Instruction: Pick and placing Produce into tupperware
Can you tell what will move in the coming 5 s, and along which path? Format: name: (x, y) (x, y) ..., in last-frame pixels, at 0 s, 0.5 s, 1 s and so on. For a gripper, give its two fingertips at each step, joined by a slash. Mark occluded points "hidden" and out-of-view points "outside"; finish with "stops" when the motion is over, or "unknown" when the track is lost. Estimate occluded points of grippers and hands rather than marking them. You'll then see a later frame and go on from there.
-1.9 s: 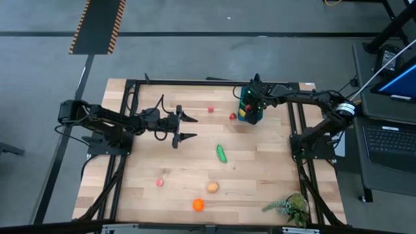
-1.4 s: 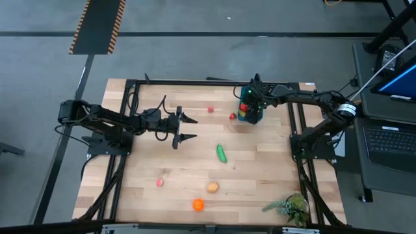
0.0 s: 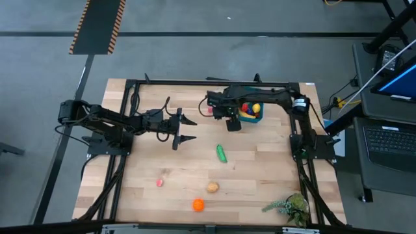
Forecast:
red toy strawberry: hidden hidden hidden hidden hidden hidden hidden hidden (248, 105) (254, 105) (261, 98)
robot's right gripper: (232, 123)/(230, 113) (233, 120)/(231, 110) (234, 122)/(231, 112) (233, 122)/(231, 114) (235, 122)/(233, 116) (235, 121)/(234, 116) (227, 116)/(227, 111) (230, 106)/(231, 101) (243, 107)/(244, 102) (251, 108)/(253, 104) (257, 100)/(260, 96)

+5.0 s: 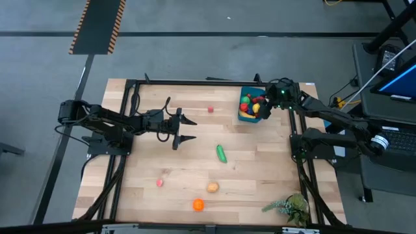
robot's left gripper: (197, 125)/(197, 137) (197, 125)/(197, 137) (197, 125)/(197, 137) (197, 125)/(197, 137) (197, 124)/(197, 136) (191, 116)/(193, 128) (180, 114)/(182, 126) (180, 116)/(182, 127) stops
robot's right gripper: (257, 100)/(260, 96) (254, 101)/(256, 97) (251, 101)/(253, 97) (251, 104)/(255, 97) (251, 103)/(256, 96) (241, 103)/(243, 94) (233, 107)/(234, 99) (226, 105)/(226, 96) (219, 105)/(218, 97) (215, 111)/(214, 103) (211, 115)/(210, 106)

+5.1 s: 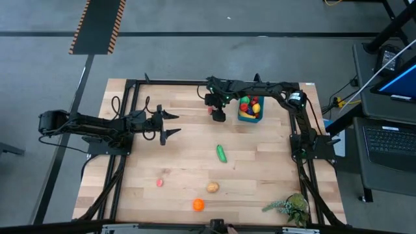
robot's right gripper: (211, 115)/(211, 106) (209, 116)/(208, 107) (207, 116)/(205, 107) (204, 110)/(203, 102) (207, 112)/(207, 104) (210, 112)/(209, 104) (210, 112)/(210, 104) (213, 113)/(212, 105) (212, 113)/(211, 105) stops

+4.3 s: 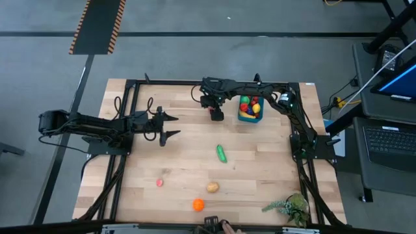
small pink toy fruit: (211, 109) hidden hidden hidden hidden hidden hidden (227, 96) (237, 95) (247, 90) (252, 87)
robot's right gripper: (212, 113)/(211, 105) (212, 111)/(211, 107) (213, 111)/(213, 108) (213, 104)/(213, 102) (220, 103)/(220, 101) (218, 102)/(218, 100) (219, 94)/(220, 93) (225, 98)/(225, 96) (238, 97)/(238, 95) (246, 91)/(247, 90) (251, 88)/(252, 86)

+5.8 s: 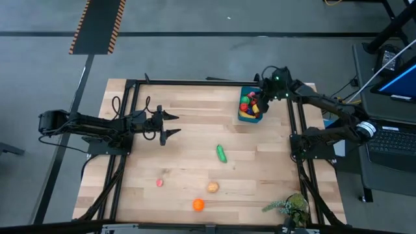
small pink toy fruit: (252, 94) (250, 96) hidden hidden (250, 105) stops
robot's left gripper: (180, 118)/(181, 129) (180, 118)/(181, 129) (180, 119)/(181, 130) (180, 119)/(181, 130) (180, 118)/(181, 130) (180, 116)/(182, 128) (180, 117)/(182, 128) (180, 117)/(182, 129) (182, 122)/(182, 133) (182, 128)/(182, 140) (182, 134)/(180, 146)
robot's right gripper: (253, 96)/(253, 95) (251, 101)/(252, 99) (250, 101)/(251, 99) (250, 102)/(252, 99) (250, 103)/(253, 97) (249, 100)/(253, 93) (248, 108)/(250, 100) (248, 110)/(250, 102) (242, 126)/(244, 117) (233, 144)/(235, 135) (222, 159)/(227, 151)

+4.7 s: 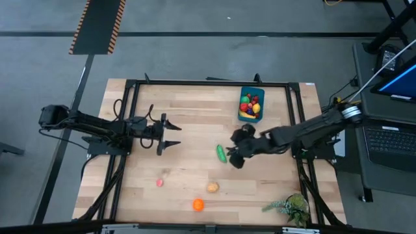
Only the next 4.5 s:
green toy cucumber: (221, 153) hidden hidden hidden hidden hidden hidden (238, 135) (245, 135) (254, 133)
robot's right gripper: (227, 148)/(232, 139) (217, 162)/(222, 154) (219, 156)/(225, 150) (217, 156)/(224, 150) (218, 158)/(224, 152) (219, 157)/(223, 153) (221, 156)/(224, 152) (231, 145)/(234, 141) (245, 141)/(249, 137) (249, 135)/(251, 131)

